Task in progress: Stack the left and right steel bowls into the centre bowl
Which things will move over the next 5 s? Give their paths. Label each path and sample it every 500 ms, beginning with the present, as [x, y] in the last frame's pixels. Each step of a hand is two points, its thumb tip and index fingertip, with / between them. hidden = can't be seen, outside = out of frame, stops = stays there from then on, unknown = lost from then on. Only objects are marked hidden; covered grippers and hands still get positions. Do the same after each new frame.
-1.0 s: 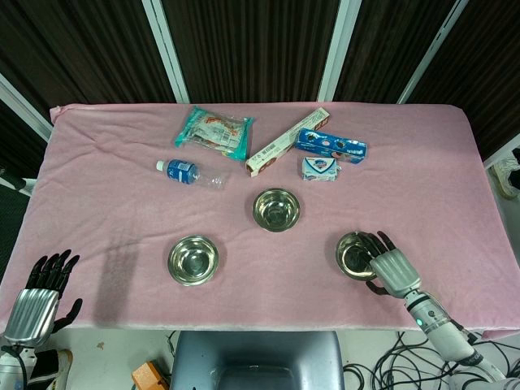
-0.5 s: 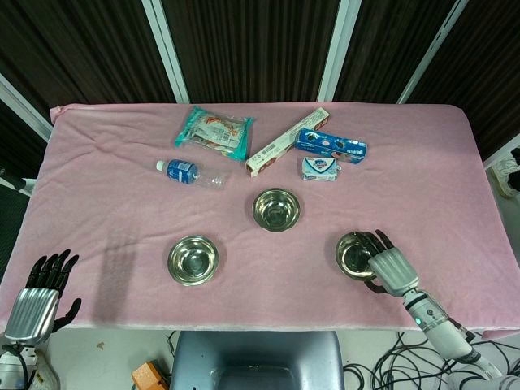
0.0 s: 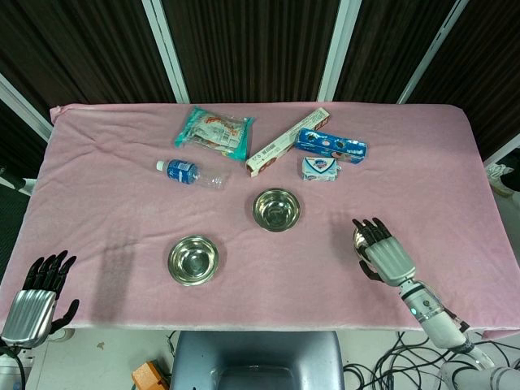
steel bowl: [378, 245] [343, 193] [275, 200] [276, 209] stops
steel bowl: [193, 260] [193, 260] [193, 260] [193, 260] [193, 260] [193, 260] [193, 260] [206, 258] [222, 236] [253, 208] [270, 202]
left hand: [77, 301]/[76, 257] [74, 301]/[71, 258] [70, 301]/[66, 256] [71, 301]/[68, 257] [103, 302]/[108, 260] [154, 297]/[169, 261] [185, 288]/[197, 263] [192, 278]/[196, 270] [207, 253]/[210, 246] [238, 224]/[241, 216] [259, 214]/[263, 202]
right hand: [361, 262]/[360, 249] [326, 213]/[323, 200] [260, 221]/[255, 210] [267, 228]/[254, 204] [349, 257]/[341, 215] [434, 296]/[439, 243] [452, 298]/[462, 245] [470, 303]/[487, 249] [477, 306]/[496, 252] [490, 309]/[509, 255] [509, 311]/[518, 260]

